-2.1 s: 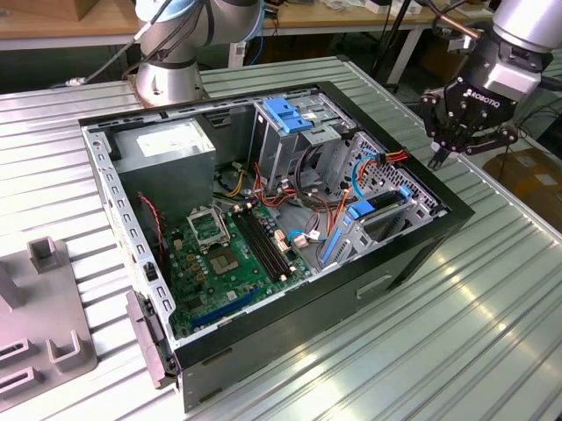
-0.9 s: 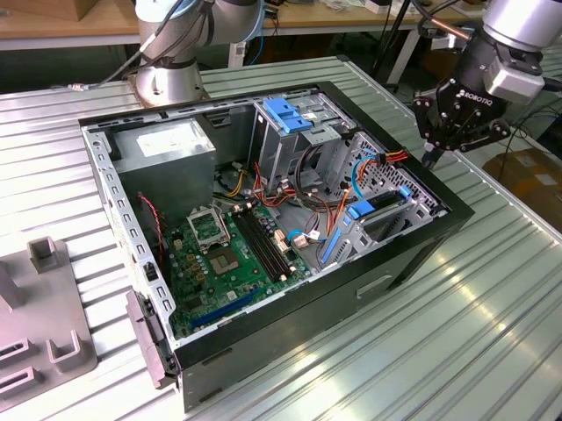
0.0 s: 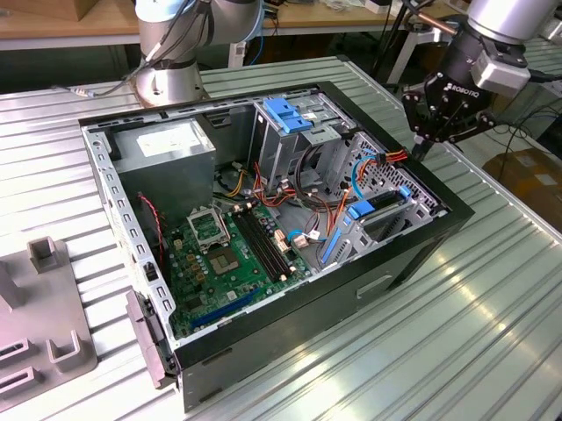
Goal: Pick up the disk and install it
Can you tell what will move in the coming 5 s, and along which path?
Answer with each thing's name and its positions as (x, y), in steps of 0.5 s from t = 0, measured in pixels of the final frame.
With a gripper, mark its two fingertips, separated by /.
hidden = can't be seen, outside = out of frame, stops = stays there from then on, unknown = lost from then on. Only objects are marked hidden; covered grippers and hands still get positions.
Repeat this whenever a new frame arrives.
gripper: (418, 153)/(418, 153) (417, 153)/(417, 153) (416, 154)/(416, 154) (412, 149)/(412, 149) (408, 147)/(410, 147) (405, 149)/(413, 150) (405, 150)/(413, 150) (405, 150)/(413, 150) (405, 151)/(413, 151) (408, 150)/(411, 150) (409, 147)/(413, 147)

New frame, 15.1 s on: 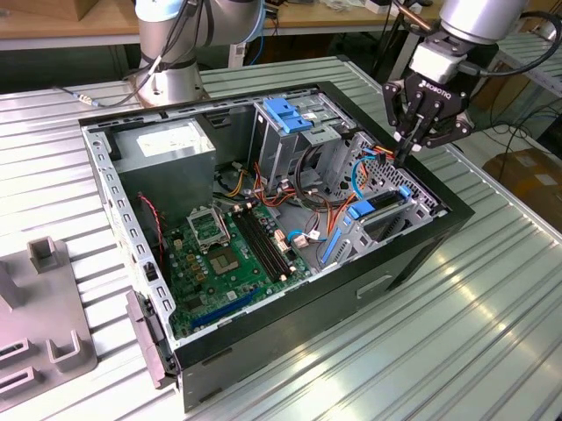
gripper: (400, 154)/(403, 156) (399, 154)/(403, 157) (399, 154)/(403, 157) (396, 156)/(400, 158) (397, 157)/(400, 160) (398, 160)/(401, 162) (397, 160)/(400, 163) (396, 160)/(400, 163) (397, 160)/(400, 163) (399, 163)/(402, 165) (400, 165)/(404, 168)

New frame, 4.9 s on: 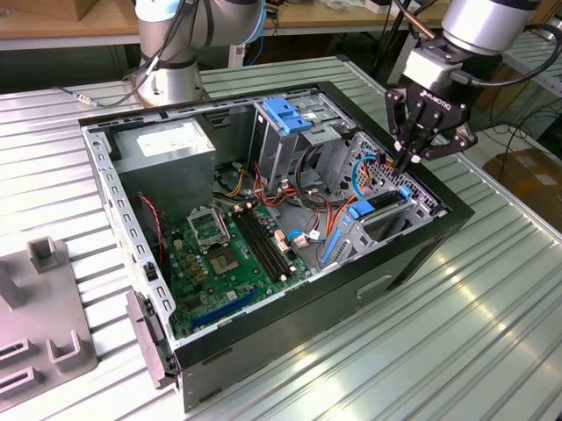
multicolored power cable: (378, 162) (376, 165) (374, 168) (373, 170) (372, 171) stops
gripper: (400, 164)/(404, 167) (396, 169)/(400, 172) (394, 172)/(397, 175) (393, 175)/(396, 178) (392, 177)/(396, 180) (392, 180)/(395, 183) stops

